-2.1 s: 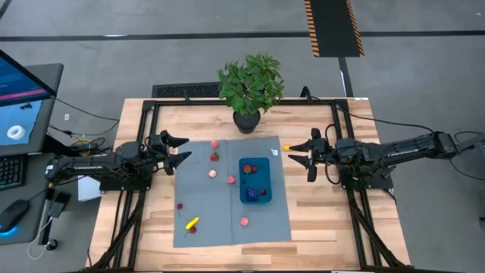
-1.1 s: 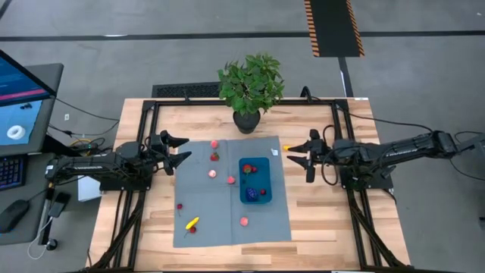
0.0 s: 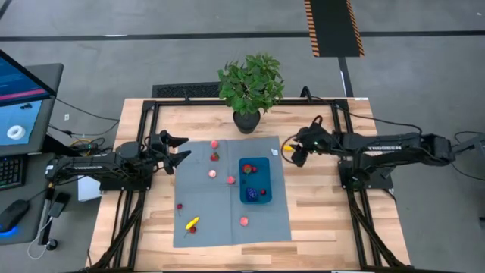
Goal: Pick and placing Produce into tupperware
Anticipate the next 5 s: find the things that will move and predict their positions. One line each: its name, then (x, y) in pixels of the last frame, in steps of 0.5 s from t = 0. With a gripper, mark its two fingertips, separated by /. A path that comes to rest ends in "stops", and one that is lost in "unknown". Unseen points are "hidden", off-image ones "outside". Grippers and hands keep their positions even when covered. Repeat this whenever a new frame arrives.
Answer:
yellow toy banana: (291, 148) (291, 148) (291, 148) (291, 148) (289, 150) (287, 156) (284, 161) (282, 166) (285, 165) (288, 165) (291, 166)
robot's right gripper: (290, 145)/(293, 140) (290, 147)/(293, 141) (293, 148)/(296, 143) (291, 150)/(293, 144) (290, 150)/(290, 150) (287, 159)/(287, 159) (285, 166)/(285, 166) (282, 164)/(282, 163) (271, 170)/(271, 170) (286, 161)/(286, 161) (293, 171)/(293, 171)

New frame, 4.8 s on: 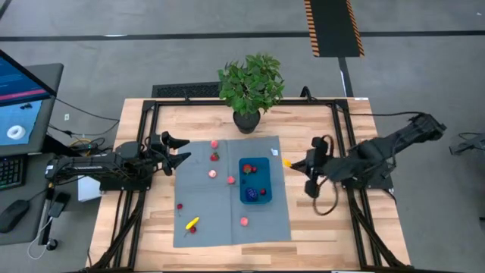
yellow toy banana: (289, 165) (293, 169) (296, 179) (271, 166) (255, 172) (255, 176) (258, 179) stops
robot's left gripper: (190, 141)/(191, 153) (190, 141)/(191, 153) (190, 141)/(191, 153) (190, 141)/(191, 153) (190, 143)/(192, 155) (190, 143)/(192, 156) (191, 145)/(192, 157) (191, 144)/(190, 156) (196, 148)/(198, 160) (204, 156)/(208, 168) (213, 164)/(217, 176)
robot's right gripper: (292, 167)/(292, 166) (296, 172)/(296, 171) (296, 180)/(296, 180) (270, 164)/(270, 163) (257, 178)/(256, 175) (256, 176)/(255, 168) (264, 177)/(262, 169) (281, 174)/(279, 167) (296, 173)/(294, 167) (295, 177)/(293, 171) (295, 178)/(293, 172)

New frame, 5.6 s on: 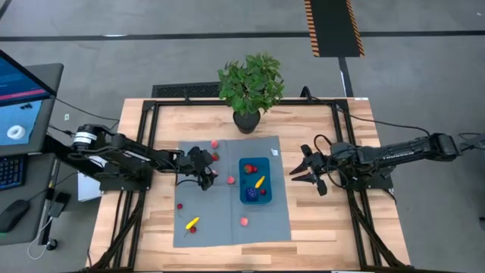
yellow toy banana: (260, 182) (260, 182) (260, 182) (257, 180) (251, 178) (250, 178) (249, 178) (249, 178) (249, 178) (245, 177) (241, 177)
pale pink toy peach: (212, 174) (215, 173) (214, 172) (207, 168) (203, 166) (202, 167) (202, 166) (202, 166) (202, 167) (199, 165) (196, 163)
pink toy peach: (244, 221) (244, 221) (244, 221) (241, 220) (235, 218) (234, 218) (234, 218) (234, 218) (234, 218) (231, 218) (228, 218)
gray cloth: (232, 192) (232, 192) (232, 192) (230, 191) (227, 190) (226, 190) (226, 190) (226, 190) (226, 190) (224, 191) (222, 192)
blue tupperware container: (255, 180) (255, 180) (255, 180) (252, 179) (247, 177) (245, 177) (243, 177) (243, 177) (243, 177) (239, 177) (235, 177)
pink toy peach: (231, 180) (232, 179) (232, 179) (230, 179) (227, 177) (226, 178) (225, 178) (225, 178) (225, 178) (221, 179) (217, 180)
pink toy peach: (214, 144) (215, 146) (214, 148) (211, 149) (207, 151) (206, 152) (206, 154) (206, 154) (206, 155) hidden hidden
red toy strawberry: (214, 157) (216, 158) (214, 158) (207, 157) (204, 157) (202, 158) (202, 158) (202, 159) (202, 160) hidden hidden
robot's left gripper: (213, 164)/(218, 176) (214, 168)/(216, 174) (218, 169)/(219, 174) (210, 161)/(212, 166) (205, 164)/(207, 169) (205, 163)/(207, 168) (205, 163)/(207, 168) (205, 163)/(207, 168) (205, 164)/(207, 169) (202, 164)/(204, 169) (199, 161)/(200, 166)
robot's right gripper: (292, 179)/(290, 174) (292, 182)/(290, 176) (292, 182)/(290, 176) (292, 182)/(290, 176) (292, 182)/(290, 177) (292, 183)/(289, 177) (287, 185)/(285, 180) (275, 195)/(273, 189) (265, 201)/(264, 197) stops

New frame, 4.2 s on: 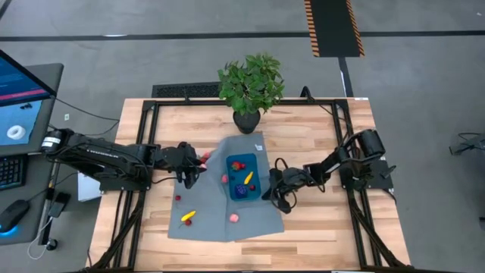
yellow toy banana: (249, 178) (242, 177) (241, 177) (241, 177) (249, 181) (260, 187) (264, 189) stops
pale pink toy peach: (202, 167) (197, 164) (196, 163) (197, 163) (198, 163) (198, 163) (199, 163) (201, 162) (203, 161) (217, 168) (235, 178)
pink toy peach: (234, 218) (229, 218) (228, 218) (228, 218) (238, 222) (250, 229) (254, 232) stops
gray cloth: (226, 190) (223, 192) (222, 192) (222, 192) (228, 198) (236, 204) stops
blue tupperware container: (243, 177) (236, 177) (235, 177) (235, 177) (244, 181) (256, 187) (261, 189) stops
yellow toy banana: (188, 216) (187, 218) (186, 219) (186, 220) (192, 228) (201, 239) (205, 243) stops
pink toy peach: (225, 178) (219, 180) (217, 180) (217, 180) (226, 183) (237, 188) (241, 190) (241, 190) (241, 190) hidden hidden
red toy strawberry: (202, 160) hidden hidden hidden (205, 174) (207, 171) (208, 169) (208, 169) (208, 169) hidden hidden
robot's left gripper: (205, 164)/(207, 169) (200, 161)/(201, 166) (201, 159)/(201, 164) (201, 161)/(201, 165) (201, 161)/(201, 166) (201, 161)/(201, 166) (201, 159)/(202, 164) (202, 156)/(202, 161) (205, 157)/(206, 162) (217, 163)/(217, 168) (236, 172)/(236, 177)
robot's right gripper: (265, 201)/(264, 199) (265, 201)/(265, 201) (266, 203)/(266, 202) (268, 206)/(268, 206) (278, 213)/(278, 213) (293, 217)/(293, 217) (294, 220)/(294, 220) (288, 207)/(288, 206) (294, 174)/(294, 172) (306, 164)/(306, 162) (301, 164)/(301, 163)

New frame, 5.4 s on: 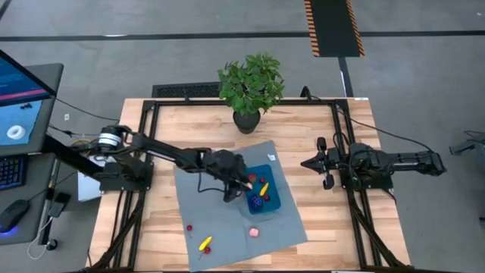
robot's left gripper: (252, 184)/(251, 189) (252, 183)/(252, 188) (254, 177)/(254, 187) (254, 174)/(252, 186) (226, 162)/(224, 175) (212, 164)/(211, 174) (199, 167)/(194, 180) (190, 164)/(186, 176) stops
robot's right gripper: (301, 165)/(301, 163) (301, 165)/(300, 163) (300, 165)/(300, 163) (300, 165)/(300, 163) (299, 165)/(299, 164) (299, 165)/(299, 164) (299, 165)/(299, 164) (300, 163)/(300, 162) (309, 178)/(308, 177) (292, 198)/(291, 197) (264, 223)/(263, 218)

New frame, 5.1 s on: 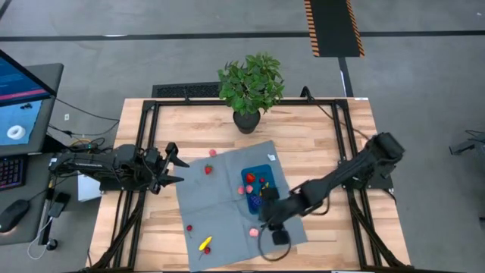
pink toy peach: (254, 232) hidden hidden hidden hidden hidden (254, 211) (266, 184) (282, 168) (284, 162) (281, 157)
robot's right gripper: (262, 227)/(260, 220) (260, 242)/(257, 229) (255, 236)/(253, 224) (254, 237)/(252, 224) (255, 236)/(253, 227) (255, 237)/(253, 231) (255, 221)/(254, 214) (267, 188)/(266, 182) (286, 172)/(284, 166) (288, 153)/(287, 150) (286, 149)/(286, 145)

